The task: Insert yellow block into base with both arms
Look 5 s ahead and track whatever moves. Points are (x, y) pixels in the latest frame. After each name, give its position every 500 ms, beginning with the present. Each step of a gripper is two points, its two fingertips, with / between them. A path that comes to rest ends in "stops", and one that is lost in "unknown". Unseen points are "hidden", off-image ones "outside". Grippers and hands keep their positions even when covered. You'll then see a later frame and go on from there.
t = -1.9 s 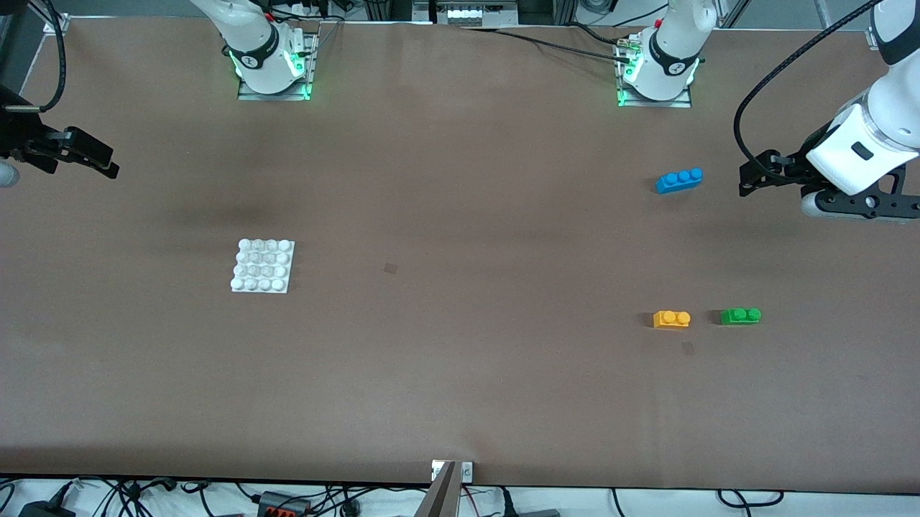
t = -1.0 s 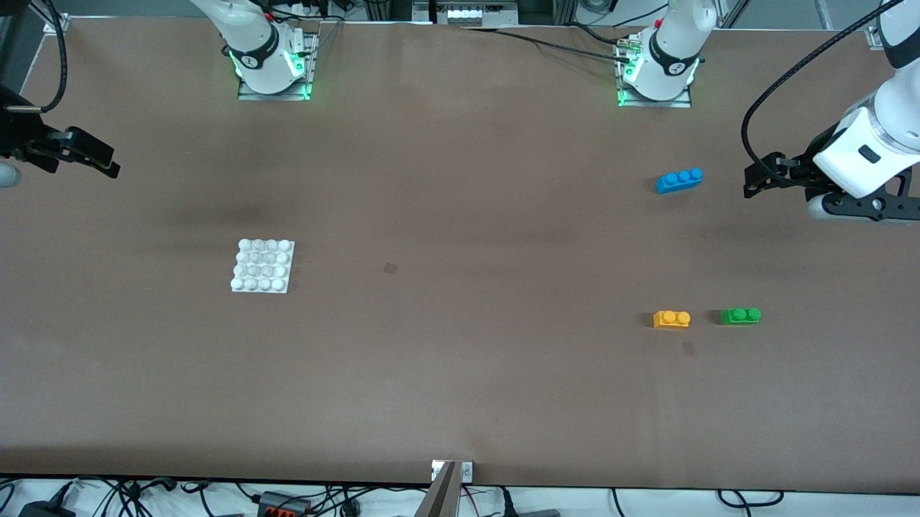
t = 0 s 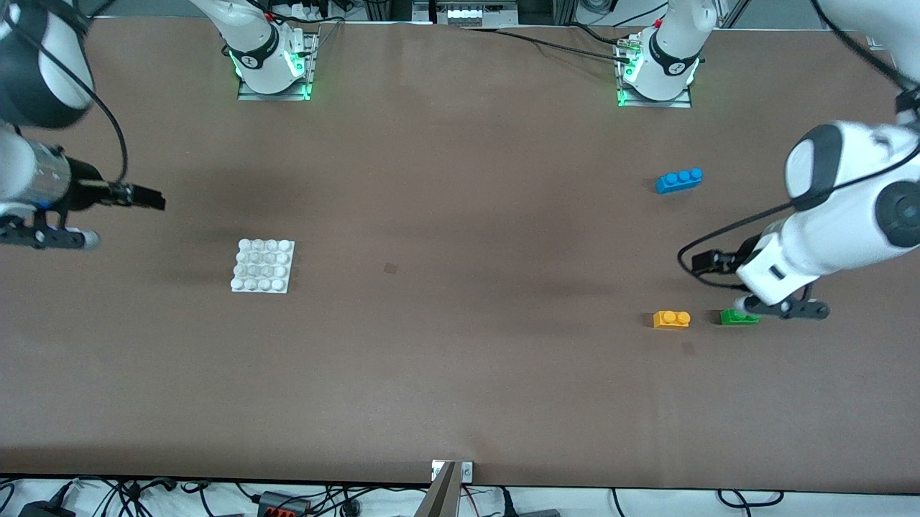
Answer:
white studded base: (263, 266) (263, 266) (263, 266) (262, 266) (274, 265) (330, 261) (412, 259) (473, 253) (492, 248) stops
robot's left gripper: (696, 270)/(743, 274) (666, 316)/(706, 319) (664, 324)/(703, 329) (661, 325)/(700, 330) (658, 320)/(695, 325) (655, 317)/(693, 323) (656, 318)/(689, 323) (658, 318)/(685, 323) (657, 316)/(684, 321) (649, 307)/(676, 313) (590, 287)/(618, 294)
robot's right gripper: (111, 199)/(159, 203) (189, 254)/(226, 258) (222, 263)/(254, 267) (233, 265)/(256, 267) (238, 266)/(261, 267) (303, 263)/(326, 262) (385, 263)/(404, 261) (449, 253)/(467, 253) (467, 247)/(487, 247) (413, 254)/(453, 250) (243, 234)/(290, 226)

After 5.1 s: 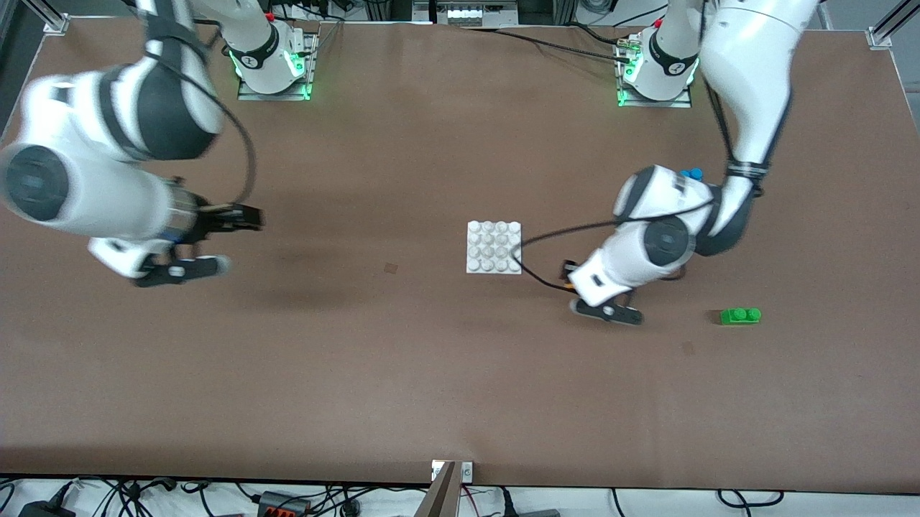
robot's left gripper: (566, 278)/(594, 284) (496, 239)/(524, 244) (488, 241)/(516, 244) (484, 242)/(511, 242) (483, 231)/(511, 231) (480, 233)/(507, 232) (480, 234)/(507, 233) (481, 234)/(507, 234) (481, 235)/(507, 235) (483, 240)/(509, 240) (478, 241)/(514, 240)
robot's right gripper: (203, 232)/(251, 224) (86, 189)/(141, 184) (78, 175)/(133, 171) (60, 168)/(118, 164) stops

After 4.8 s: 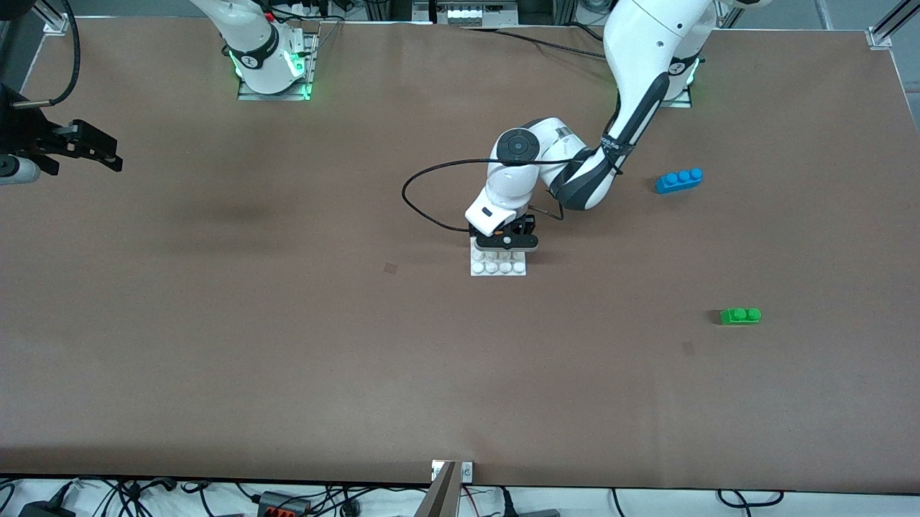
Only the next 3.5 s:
robot's left gripper: (481, 240)/(510, 240) (489, 248)/(529, 245) (578, 281)/(622, 279) (693, 251)/(743, 253) (754, 206)/(809, 207) (761, 204)/(817, 208) (769, 201)/(825, 199) (767, 200)/(823, 198)

